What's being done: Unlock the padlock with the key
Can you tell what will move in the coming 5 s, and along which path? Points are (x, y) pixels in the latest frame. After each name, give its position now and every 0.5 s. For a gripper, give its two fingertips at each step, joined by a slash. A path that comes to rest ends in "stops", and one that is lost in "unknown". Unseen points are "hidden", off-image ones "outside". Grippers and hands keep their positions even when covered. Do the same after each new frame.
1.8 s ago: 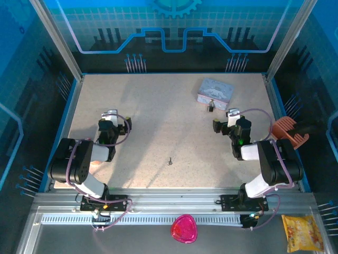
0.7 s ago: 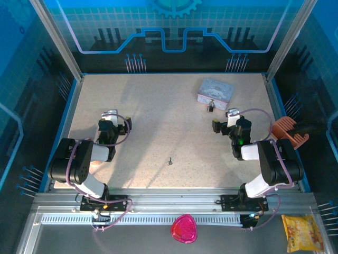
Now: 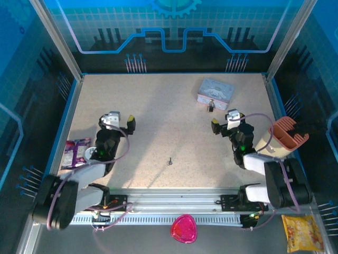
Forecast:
robot's left gripper: (111, 114)/(130, 116) (97, 124)/(113, 114) (125, 139)/(141, 135) (129, 140)/(146, 140) (120, 141)/(137, 141) (117, 143)/(135, 142) stops
robot's right gripper: (215, 119)/(233, 114) (230, 112)/(249, 112) (208, 133)/(225, 132) (175, 150)/(193, 147) (163, 156)/(181, 156) (163, 161)/(176, 162) (167, 163)/(175, 164) (169, 164)/(174, 164) (170, 163)/(174, 164) (171, 163)/(175, 164) (173, 163)/(174, 163)

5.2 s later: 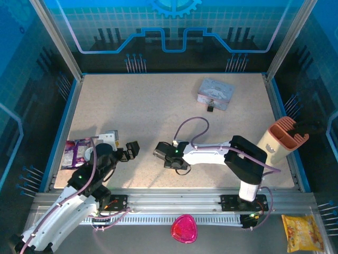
small metal key: hidden hidden (174, 160) (174, 160) hidden hidden hidden (178, 160) (175, 156) (173, 151) (174, 148)
robot's left gripper: (118, 143)/(136, 142) (128, 147)/(144, 143) (133, 151)/(147, 144) (130, 151)/(144, 144) (128, 152)/(142, 144) (128, 151)/(142, 143) (127, 151)/(141, 144) (133, 152)/(146, 145) (146, 151)/(157, 146) (162, 146)/(169, 143) (171, 146)/(174, 145)
robot's right gripper: (175, 162)/(175, 162) (180, 160)/(180, 160) (178, 159)/(178, 159) (177, 162)/(180, 162) (176, 159)/(181, 160) (176, 160)/(181, 160) (178, 159)/(178, 159) (179, 160)/(180, 160) (176, 154)/(176, 154) (175, 150)/(175, 150) (176, 149)/(176, 149)

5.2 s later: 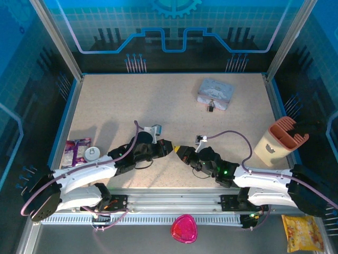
robot's left gripper: (173, 145)/(174, 145) (175, 142)/(175, 142) (177, 140)/(177, 140) (178, 140)/(178, 140) (178, 140)/(178, 140) (176, 139)/(178, 139) (172, 137)/(176, 137) (171, 138)/(176, 138) (173, 138)/(174, 138) stops
robot's right gripper: (177, 148)/(177, 149) (180, 146)/(182, 148) (182, 142)/(184, 143) (179, 142)/(181, 142) (179, 142)/(180, 142) (179, 142)/(179, 142) (181, 143)/(182, 143) (179, 144)/(179, 144) (178, 142)/(178, 142) (175, 144)/(176, 144) (175, 144)/(175, 144)

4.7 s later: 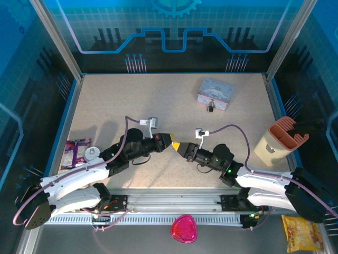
small metal key: (173, 142) (175, 142) (190, 141) (205, 140) (215, 140) (219, 141) (220, 144) (219, 144) (212, 144) (205, 144) (200, 147)
blue and pink tin box: (215, 94) (215, 94) (215, 94) (215, 94) (215, 94) (215, 94) (215, 94) (213, 95) (194, 101) (177, 115) (176, 124)
robot's left gripper: (174, 137)/(174, 137) (170, 137)/(174, 137) (149, 134)/(160, 131) (164, 118)/(179, 115) (193, 108)/(207, 108) (205, 108)/(218, 109) (208, 109)/(217, 108) (208, 110)/(210, 110) (187, 116)/(189, 115) (167, 131)/(168, 131) (175, 144)/(177, 144)
robot's right gripper: (175, 144)/(175, 144) (178, 142)/(178, 142) (191, 140)/(191, 140) (207, 141)/(207, 141) (218, 140)/(218, 140) (221, 142)/(222, 142) (223, 144)/(223, 144) (222, 145)/(222, 145) (214, 144)/(215, 144) (207, 144)/(207, 144) (201, 146)/(201, 146)

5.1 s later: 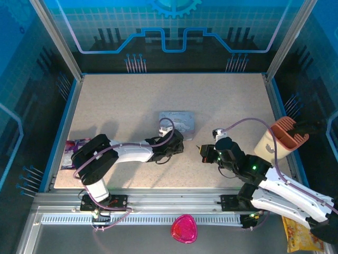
small metal key: (199, 148) (199, 152) (196, 156) (197, 158) (195, 157) (193, 156) (192, 155) (190, 153) stops
black padlock: hidden (178, 142) (178, 142) hidden hidden hidden (181, 143) (183, 144) stops
blue and pink tin box: (176, 125) (176, 125) (176, 125) (177, 125) (177, 126) (178, 127) (178, 128) (180, 128) (181, 129) stops
robot's left gripper: (177, 145)/(180, 145) (164, 148)/(175, 147) (167, 148)/(177, 146) (176, 141)/(183, 139) (181, 140)/(183, 140) (183, 141)/(184, 141) (182, 143)/(183, 142) (183, 143)/(184, 142) stops
robot's right gripper: (201, 147)/(202, 147) (201, 152)/(202, 152) (198, 155)/(199, 155) (199, 157)/(200, 157) (202, 160)/(203, 160) (197, 159)/(198, 159) (195, 155)/(195, 155) (193, 153)/(193, 153) stops

